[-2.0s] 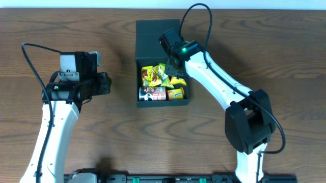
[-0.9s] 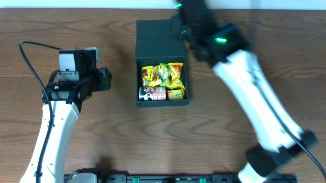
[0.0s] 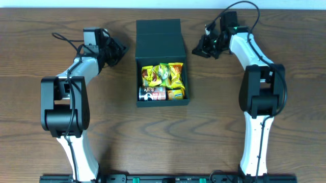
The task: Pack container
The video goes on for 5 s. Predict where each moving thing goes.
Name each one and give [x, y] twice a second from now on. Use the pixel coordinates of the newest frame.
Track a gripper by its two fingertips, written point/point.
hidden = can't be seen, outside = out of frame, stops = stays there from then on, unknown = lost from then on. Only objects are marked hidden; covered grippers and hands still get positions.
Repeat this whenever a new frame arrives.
dark green box with hinged lid: [162, 63] [162, 63] [162, 63] [161, 62] [160, 58] [160, 54] [162, 60] [162, 76] [161, 80] stops
robot's left gripper: [127, 48]/[127, 47] [130, 48]/[130, 48] [131, 49]/[131, 49] [131, 51]/[132, 51] [130, 40]/[130, 40] [132, 31]/[132, 31] [142, 31]/[142, 31] [146, 38]/[146, 38] [146, 38]/[146, 38] [148, 37]/[148, 36] [145, 18]/[145, 18]
robot's right gripper: [193, 52]/[193, 52] [184, 50]/[184, 50] [181, 48]/[181, 48] [178, 40]/[178, 40] [178, 36]/[178, 36] [177, 33]/[177, 33] [175, 33]/[175, 33] [176, 34]/[176, 34] [184, 38]/[184, 38] [209, 17]/[209, 17] outside

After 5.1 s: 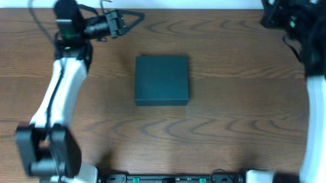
robot's left gripper: [141, 14]/[141, 15] [101, 12]/[110, 36] [101, 21]/[110, 51] [76, 14]/[91, 46] [44, 54]/[76, 51] [52, 113]/[83, 106] [72, 119]/[97, 114] stops
robot's right gripper: outside [265, 46]/[306, 40] [249, 90]/[282, 89] [244, 107]/[277, 107] [244, 107]/[276, 107] [244, 107]/[276, 107] [244, 107]/[276, 107] [244, 107]/[276, 107] [244, 107]/[276, 107] [250, 112]/[288, 107] [235, 131]/[268, 125]

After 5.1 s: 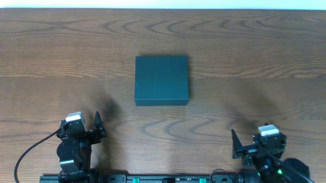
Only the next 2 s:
robot's right gripper: [232, 130]/[263, 124] [222, 133]/[247, 128] stops

